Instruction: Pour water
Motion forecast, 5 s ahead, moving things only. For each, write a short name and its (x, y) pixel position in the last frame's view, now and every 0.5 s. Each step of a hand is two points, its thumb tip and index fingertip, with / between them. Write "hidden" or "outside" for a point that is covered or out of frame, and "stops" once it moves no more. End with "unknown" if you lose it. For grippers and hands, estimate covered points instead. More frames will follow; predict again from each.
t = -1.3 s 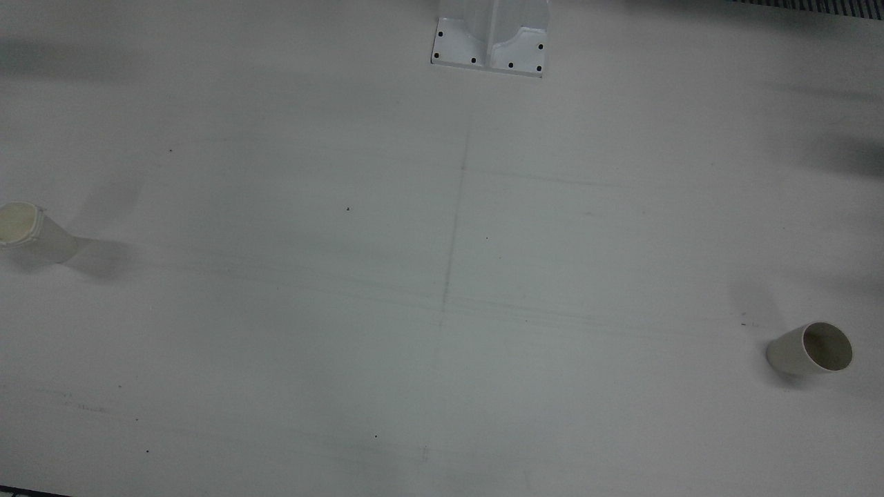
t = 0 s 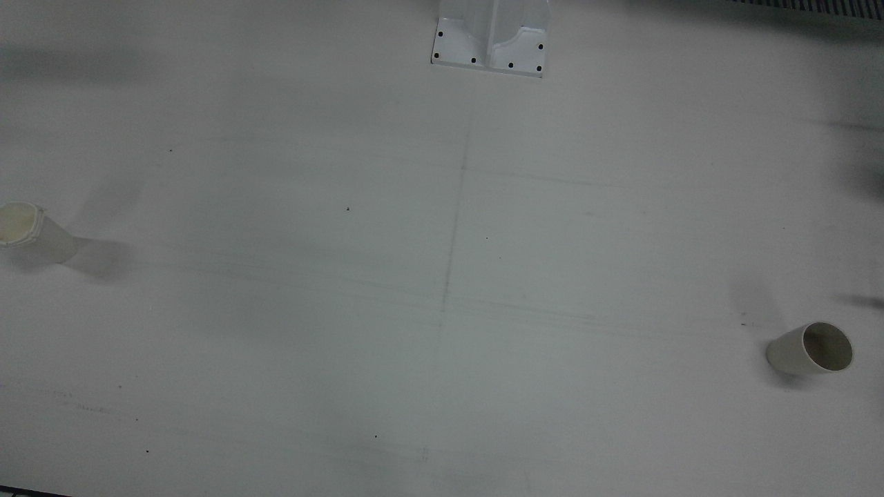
white paper cup: (809, 349) (809, 349) (809, 349) (808, 350) (806, 351) (805, 353) (810, 357) (816, 361) (820, 362) (825, 359) (839, 354)
right robot hand: outside outside (847, 287)/(883, 393) (826, 294)/(862, 401) (797, 305)/(832, 413) (773, 315)/(806, 420) (776, 327)/(803, 404) (779, 338)/(800, 388) (784, 341)/(802, 381) (789, 338)/(807, 378) (805, 335)/(826, 374)

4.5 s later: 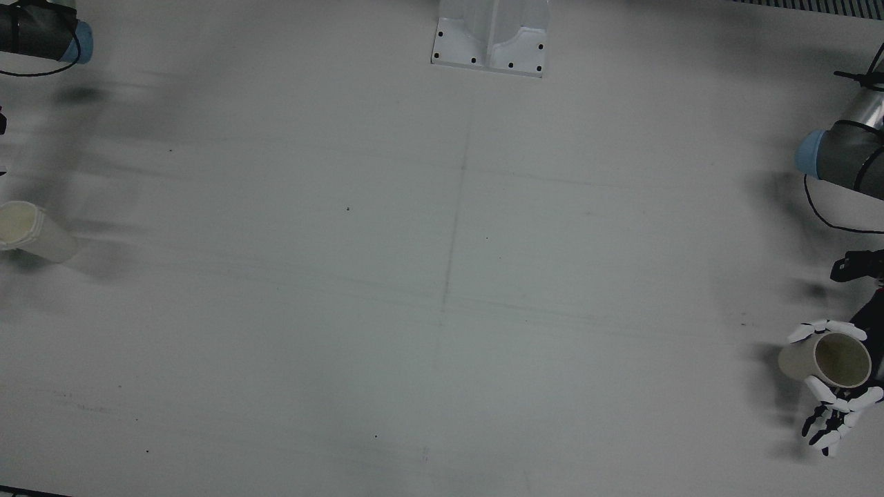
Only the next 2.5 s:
white paper cup: (825, 359) (839, 354) (853, 348) (825, 343) (779, 338) (750, 335)
white paper cup with crumpled rim: (35, 233) (35, 232) (35, 231) (30, 201) (22, 158) (18, 131)
left robot hand: outside outside (68, 226)/(24, 233) (66, 200)/(21, 212) (64, 161)/(18, 182) (62, 137)/(17, 163)
right robot hand: (789, 338)/(807, 378) (805, 335)/(826, 374) (821, 332)/(845, 370) (792, 326)/(813, 363) (743, 319)/(758, 355) (713, 315)/(724, 351)

